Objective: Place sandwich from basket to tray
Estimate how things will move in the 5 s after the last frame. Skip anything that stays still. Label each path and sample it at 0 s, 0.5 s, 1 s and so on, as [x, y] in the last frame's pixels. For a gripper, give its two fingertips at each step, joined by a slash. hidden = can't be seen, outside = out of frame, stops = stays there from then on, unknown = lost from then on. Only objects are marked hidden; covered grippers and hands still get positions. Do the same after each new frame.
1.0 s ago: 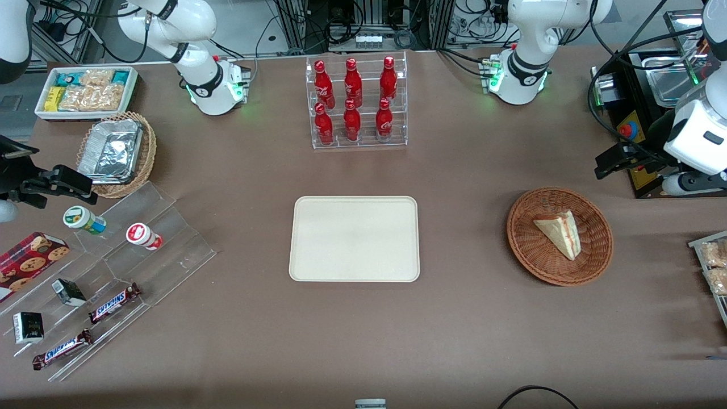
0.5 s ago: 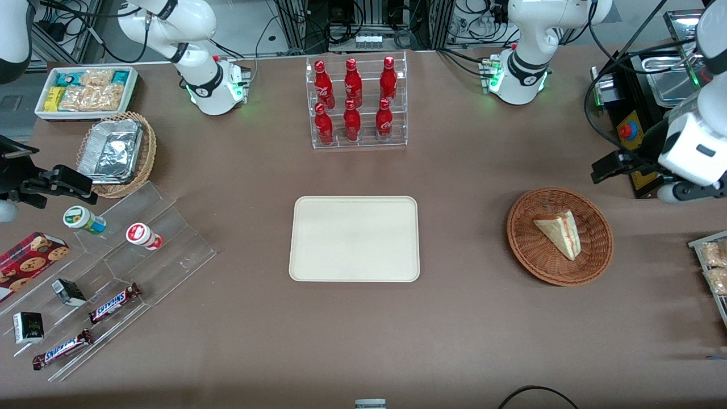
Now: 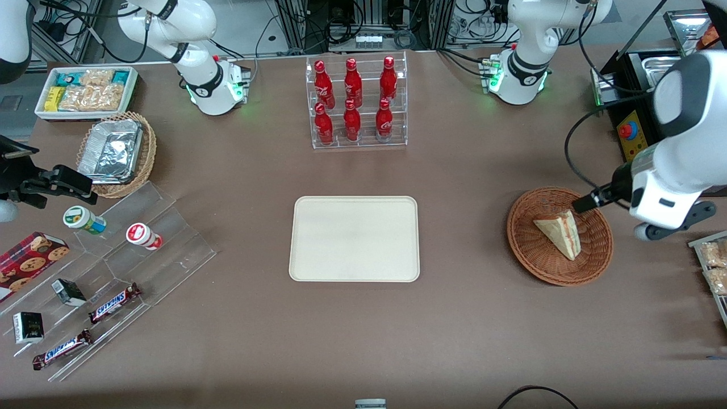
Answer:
triangular sandwich: [560, 233] [560, 233] [560, 233] [563, 234] [566, 236] [531, 232] [486, 227] [442, 223] [403, 224] [389, 228] [389, 229]
gripper: [577, 206]/[613, 190] [564, 230]/[592, 210] [556, 232]/[580, 213] [550, 227]/[574, 209] [559, 226]/[568, 218] [557, 217]/[564, 211] [489, 206]/[494, 203] [433, 198]/[439, 196] [392, 202]/[397, 201] [390, 212]/[395, 211] [389, 216]/[395, 216]

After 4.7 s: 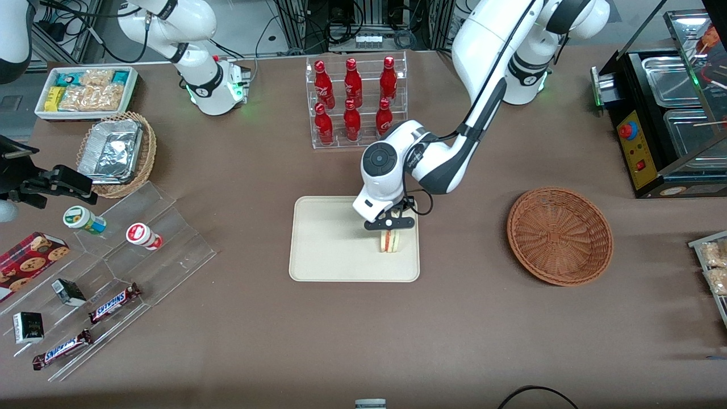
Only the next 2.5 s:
gripper: [390, 214]/[395, 213] [386, 218]/[400, 217] [409, 218]/[444, 208] [472, 227]/[508, 211] [531, 205]/[570, 193] [566, 176]/[606, 166]

